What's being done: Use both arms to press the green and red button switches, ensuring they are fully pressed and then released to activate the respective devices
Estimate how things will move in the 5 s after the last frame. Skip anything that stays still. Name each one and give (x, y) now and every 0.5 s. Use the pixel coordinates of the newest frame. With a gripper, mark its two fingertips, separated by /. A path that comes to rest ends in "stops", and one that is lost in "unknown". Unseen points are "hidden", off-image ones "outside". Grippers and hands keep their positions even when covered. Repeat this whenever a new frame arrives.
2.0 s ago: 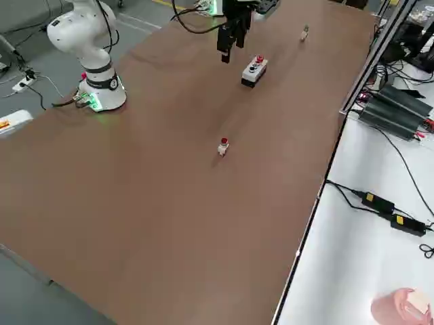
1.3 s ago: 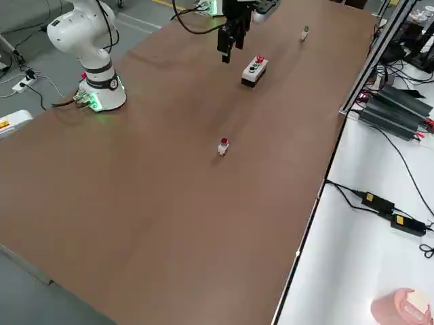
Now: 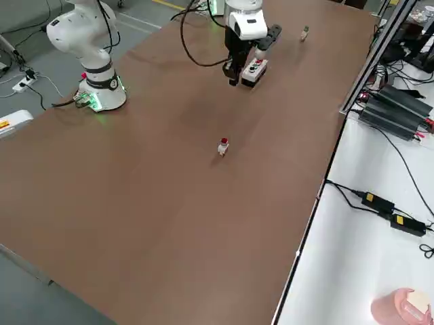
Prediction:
robot's left gripper: outside outside (312, 11)/(312, 11) (310, 18)/(310, 18) (309, 21)/(309, 21) (309, 23)/(309, 23) stops
robot's right gripper: (233, 85)/(235, 83) (234, 102)/(235, 101) (237, 122)/(238, 121) (234, 136)/(235, 135) (230, 138)/(230, 138) (227, 140)/(227, 139) stops

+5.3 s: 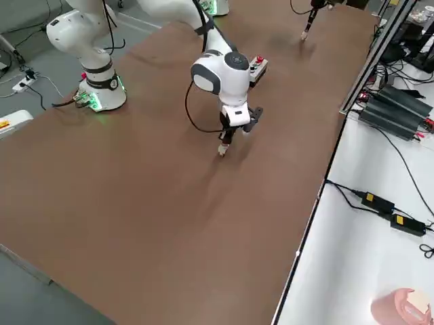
robot's left gripper: (309, 25)/(309, 25) (309, 25)/(309, 25) (308, 25)/(309, 24) (309, 24)/(309, 24) (309, 23)/(309, 23) (315, 7)/(315, 7) outside outside outside outside outside
robot's right gripper: (228, 143)/(229, 142) (228, 143)/(229, 142) (227, 143)/(228, 142) (226, 143)/(227, 142) (225, 141)/(226, 141) (225, 141)/(225, 140) (227, 137)/(228, 136) (233, 126)/(234, 125) (243, 116)/(244, 115) (248, 106)/(250, 103) (244, 103)/(252, 92)

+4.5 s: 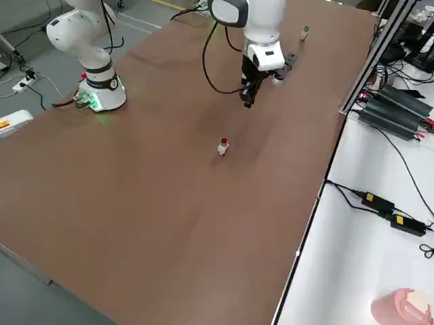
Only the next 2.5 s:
robot's right gripper: (248, 106)/(250, 103) (244, 103)/(252, 92) (241, 94)/(250, 81) (227, 80)/(238, 68) (214, 65)/(226, 53) (209, 64)/(221, 53)

